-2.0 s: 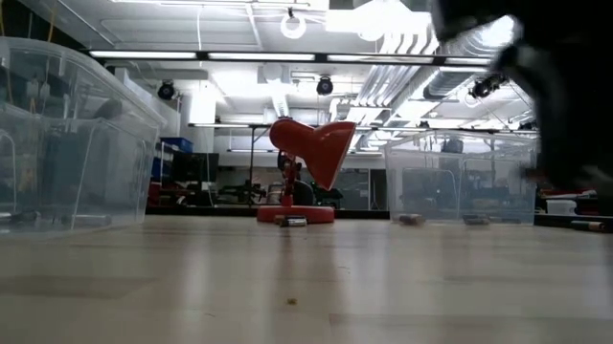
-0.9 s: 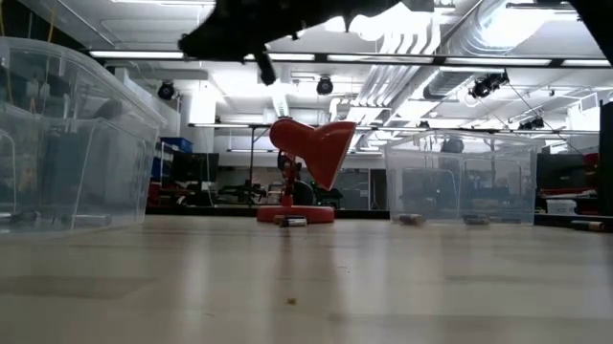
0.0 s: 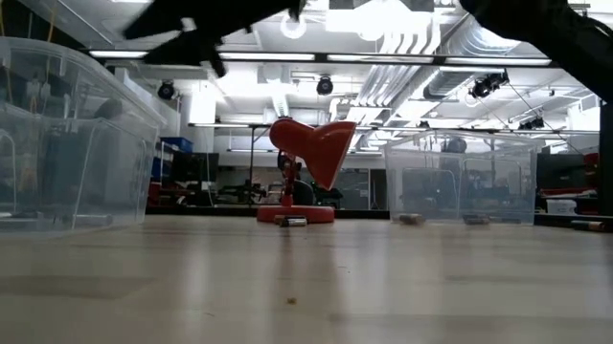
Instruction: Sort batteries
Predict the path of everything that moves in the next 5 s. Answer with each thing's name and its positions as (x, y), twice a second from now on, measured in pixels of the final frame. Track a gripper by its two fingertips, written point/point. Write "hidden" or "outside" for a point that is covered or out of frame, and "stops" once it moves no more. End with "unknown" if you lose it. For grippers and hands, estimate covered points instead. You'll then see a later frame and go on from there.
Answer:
clear plastic bin: (75, 139) (75, 139) (75, 139) (75, 139) (75, 139) (75, 139) (75, 139) (75, 139) (75, 139) (90, 149) (103, 157)
dark battery with reddish end: (6, 216) (10, 222) (10, 222) (10, 222) (10, 222) (10, 222) (10, 222) (10, 222) (10, 222) (50, 221) (87, 220)
black and silver battery: (293, 222) (293, 222) (293, 222) (293, 222) (292, 223) (267, 200) (77, 243) (58, 240) (49, 238) stops
robot's left gripper: outside outside (288, 78)/(289, 64) (285, 209)/(294, 207) (293, 235)/(299, 237) (272, 199)/(272, 199) (244, 94)/(244, 93) outside outside outside (74, 95)/(74, 95)
robot's right gripper: (127, 36)/(143, 59) (298, 61)/(302, 74) (390, 30)/(401, 46) (395, 25)/(407, 41) (394, 23)/(406, 41) (392, 20)/(404, 38) (390, 17)/(401, 36) (375, 46)/(383, 62) (361, 31)/(365, 51) (346, 6)/(357, 33) outside/(363, 11)

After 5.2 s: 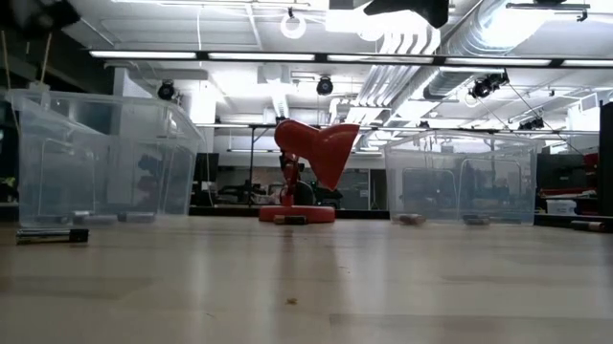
black and silver battery: (52, 236) (52, 236) (48, 232) (81, 170) (129, 97) (112, 144) (56, 209) (45, 222) stops
robot's left gripper: (14, 31)/(14, 31) (69, 197)/(60, 197) (17, 271)/(1, 281) (143, 71)/(143, 71) (126, 106)/(129, 106) (187, 86)/(200, 76) (233, 37)/(243, 15) (229, 34)/(240, 13) outside outside outside
robot's right gripper: outside/(364, 13) outside/(370, 22) (369, 4)/(376, 31) (368, 4)/(376, 31) outside/(364, 24) (340, 27)/(355, 47) (377, 124)/(377, 124) (340, 73)/(340, 73) (275, 146)/(275, 146) (285, 209)/(285, 209) (281, 204)/(281, 204)

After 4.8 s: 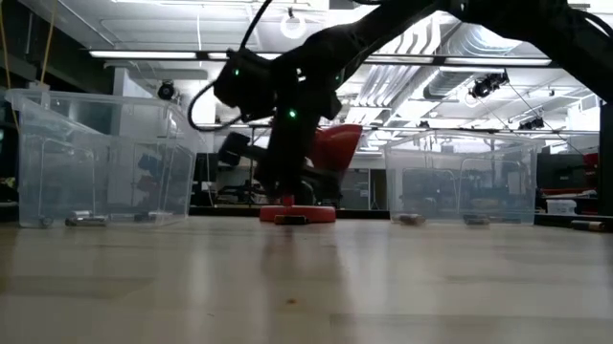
red desk lamp: (310, 170) (325, 169) stops
black and copper battery: (290, 220) (290, 220) (327, 223) (364, 226) (401, 229) (433, 232) (438, 233) (437, 194) (441, 124) (454, 153) (446, 218)
robot's left gripper: outside outside outside outside outside outside outside outside outside (291, 2)/outside (291, 115)/(302, 106)
robot's right gripper: (275, 199)/(275, 199) (283, 215)/(283, 215) (279, 227)/(279, 227) (293, 161)/(293, 161) (426, 151)/(426, 151) (447, 184)/(433, 185) (470, 244)/(440, 236) (455, 239)/(452, 238) (441, 100)/(442, 100) (437, 119)/(449, 119) (408, 105)/(421, 111)

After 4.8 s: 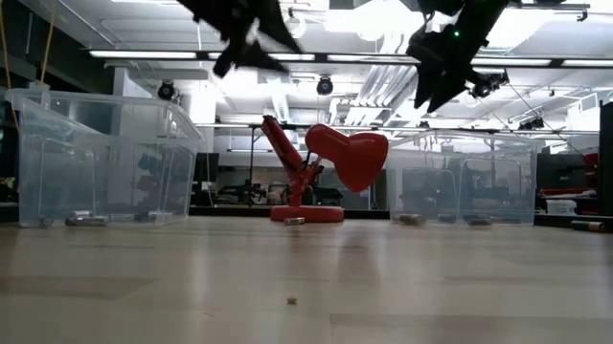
silver battery: (295, 221) (295, 221) (295, 221) (294, 175) (282, 143) (224, 170) (167, 196) (122, 218) stops
robot's left gripper: (291, 71)/(303, 55) (284, 173)/(293, 170) (286, 221)/(296, 220) (288, 235)/(289, 235) (293, 109)/(293, 108) (185, 95)/(185, 95) (224, 82)/(224, 82) (245, 64)/(245, 64) (254, 53)/(254, 53) stops
robot's right gripper: (415, 109)/(427, 112) (407, 105)/(422, 111) (405, 103)/(421, 112) (406, 104)/(421, 112) (402, 101)/(416, 109) (395, 94)/(408, 104) (498, 119)/(511, 131) outside outside outside outside

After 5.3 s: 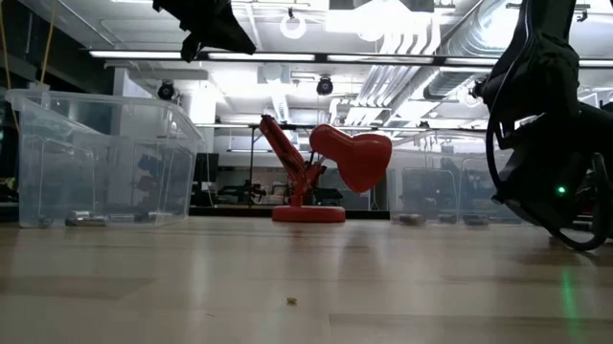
black and silver battery: hidden hidden hidden hidden hidden hidden hidden hidden hidden (584, 230) (555, 232)
robot's right gripper: outside outside outside outside outside outside outside outside outside (590, 231)/(590, 231) (530, 196)/(530, 196)

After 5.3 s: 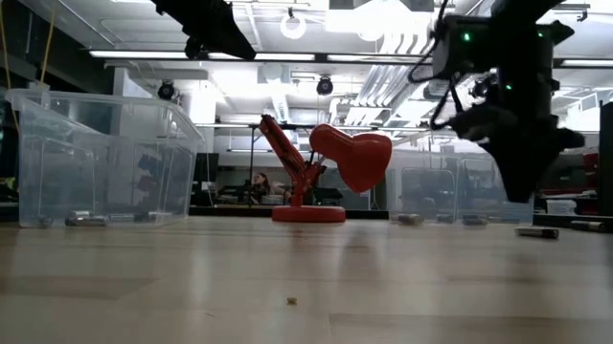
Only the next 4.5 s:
black and silver battery: (537, 232) (516, 233) (386, 159) (256, 86) (161, 57) (131, 131) (95, 222) stops
robot's left gripper: (255, 58)/(255, 58) (255, 1)/(255, 1) outside outside outside outside outside outside (305, 16)/(305, 16) (316, 118)/(316, 118)
robot's right gripper: (517, 203)/(524, 204) (492, 240)/(511, 237) (518, 251)/(520, 250) (285, 103)/(286, 104) (149, 49)/(150, 51) (167, 62)/(179, 80) (316, 77)/(319, 86) (446, 94)/(458, 98) (464, 127)/(465, 127) (443, 115)/(443, 115)

